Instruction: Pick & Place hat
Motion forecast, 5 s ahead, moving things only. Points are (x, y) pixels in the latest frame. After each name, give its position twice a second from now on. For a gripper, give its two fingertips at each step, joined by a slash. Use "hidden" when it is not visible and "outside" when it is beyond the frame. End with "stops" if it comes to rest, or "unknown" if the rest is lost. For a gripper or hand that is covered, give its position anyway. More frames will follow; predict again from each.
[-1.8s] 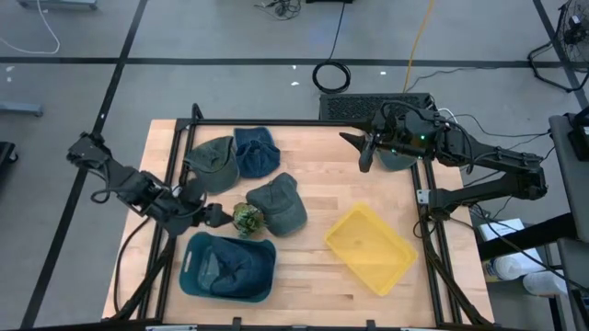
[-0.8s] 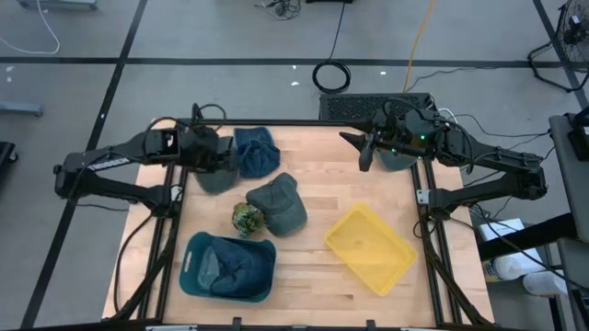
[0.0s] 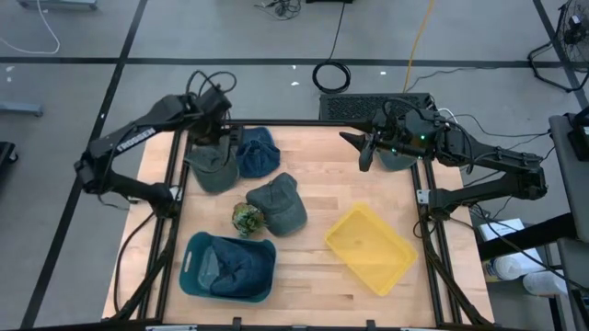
blue denim cap: (257, 153) (257, 153) (257, 153) (257, 153) (257, 153) (258, 153) (259, 153) (259, 152) (262, 151) (266, 147) (269, 138)
robot's left gripper: (220, 144)/(241, 143) (218, 130)/(240, 130) (221, 134)/(243, 135) (223, 136)/(245, 138) (227, 149)/(248, 150) (232, 154)/(253, 154) (236, 149)/(256, 146) (237, 149)/(257, 145) (242, 148)/(256, 145) (247, 147)/(251, 146) (252, 146)/(252, 146)

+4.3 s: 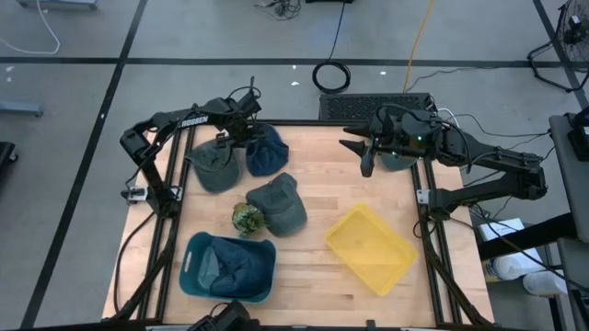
blue denim cap: (265, 150) (268, 142) (270, 133) (273, 125) (273, 116) (281, 103) (285, 105) (287, 109) (289, 112) (292, 111) (307, 108)
robot's left gripper: (246, 147)/(253, 146) (249, 146)/(250, 146) (255, 139)/(256, 139) (255, 120)/(255, 120) (257, 113)/(257, 113) (263, 104)/(263, 104) (265, 106)/(265, 106) (268, 109)/(269, 110) (269, 115)/(270, 115) (271, 120)/(275, 123) (271, 121)/(276, 124)
robot's right gripper: (339, 141)/(343, 131) (339, 141)/(343, 131) (339, 140)/(343, 131) (337, 140)/(344, 125) (337, 129)/(342, 117) (318, 130)/(325, 118) (310, 116)/(321, 101) (304, 112)/(315, 99) (306, 107)/(310, 103) (312, 103)/(312, 103) (331, 93)/(331, 93)

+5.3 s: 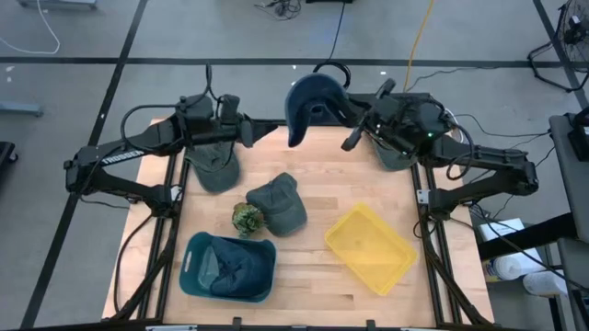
blue denim cap: (317, 106) (321, 117) (327, 132) (341, 157) (355, 168) (357, 174) (350, 176) (338, 177) (337, 177) (335, 177) (324, 161)
robot's left gripper: (274, 123)/(277, 125) (277, 127)/(278, 126) (277, 129)/(278, 127) (280, 126)/(276, 123) (288, 130)/(279, 125) (301, 147)/(290, 142) (305, 157)/(290, 150) (306, 163)/(291, 157) (300, 163)/(296, 161) (297, 166)/(295, 165) (276, 146)/(272, 145)
robot's right gripper: (337, 92)/(337, 92) (341, 98)/(341, 98) (356, 109)/(356, 109) (385, 128)/(385, 128) (394, 139)/(394, 139) (395, 150)/(395, 150) (384, 150)/(384, 150) (370, 151)/(370, 151) (370, 151)/(370, 151) (368, 147)/(367, 144) (365, 140)/(358, 125)

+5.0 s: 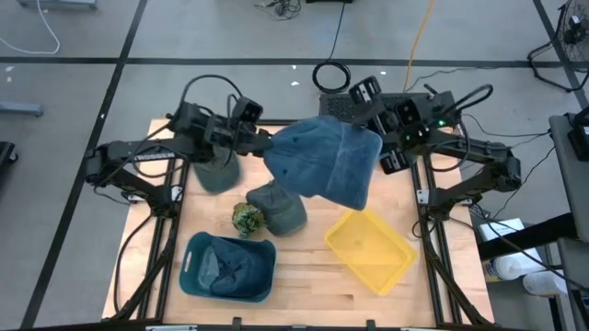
blue denim cap: (324, 161) (297, 147) (265, 140) (230, 165) (241, 183) (227, 202) (233, 236) (237, 258) (236, 266) (232, 267) (231, 267)
robot's left gripper: (276, 146)/(272, 145) (253, 126)/(249, 124) (242, 133)/(240, 131) (225, 141)/(224, 139) (224, 157)/(225, 157) (230, 184)/(231, 184) (230, 219)/(230, 219) (234, 248)/(236, 248) (237, 261)/(239, 261) (223, 262)/(225, 263) (217, 264)/(220, 264)
robot's right gripper: (365, 140)/(358, 125) (345, 139)/(336, 119) (358, 112)/(359, 93) (346, 98)/(354, 82) (343, 99)/(352, 84) stops

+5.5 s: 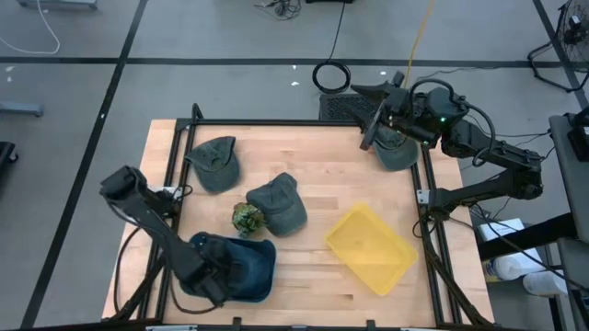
blue denim cap: (232, 268) (236, 270) (240, 271) (244, 272) (246, 273) stops
teal plastic basket: (227, 268) (230, 268) (234, 269) (238, 270) (241, 273) stops
robot's left gripper: (218, 262)/(222, 263) (230, 266)/(234, 267) (224, 265)/(234, 268) (220, 262)/(241, 269) (221, 265)/(244, 274) (222, 256)/(245, 263) (227, 246)/(248, 252) (241, 225)/(255, 233) (264, 196)/(270, 214) (274, 161)/(279, 186) (276, 142)/(283, 169)
robot's right gripper: (342, 104)/(350, 88) (342, 105)/(350, 89) (341, 105)/(350, 89) (341, 105)/(350, 89) (341, 105)/(350, 88) (341, 105)/(350, 88) (341, 105)/(350, 89) (341, 106)/(349, 90) (337, 125)/(343, 108) (332, 146)/(339, 120) (317, 155)/(322, 129)

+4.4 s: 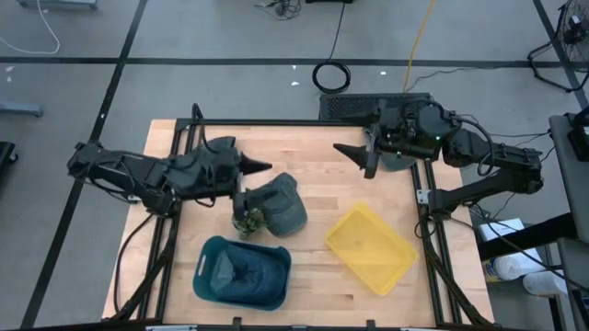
robot's left gripper: (273, 165)/(279, 190) (275, 143)/(282, 169) (275, 141)/(283, 167) (274, 133)/(283, 157) (259, 118)/(276, 135) (237, 126)/(258, 138) (234, 136)/(256, 148) (233, 148)/(254, 159) (224, 159)/(244, 166) (220, 163)/(240, 169) (222, 165)/(236, 168)
robot's right gripper: (334, 144)/(340, 119) (317, 155)/(323, 129) (317, 144)/(329, 119) (328, 129)/(347, 108) (329, 128)/(348, 107) (328, 128)/(348, 107) (328, 129)/(347, 107) (328, 129)/(347, 107) (326, 136)/(343, 113) (327, 138)/(343, 113) (328, 144)/(341, 118)

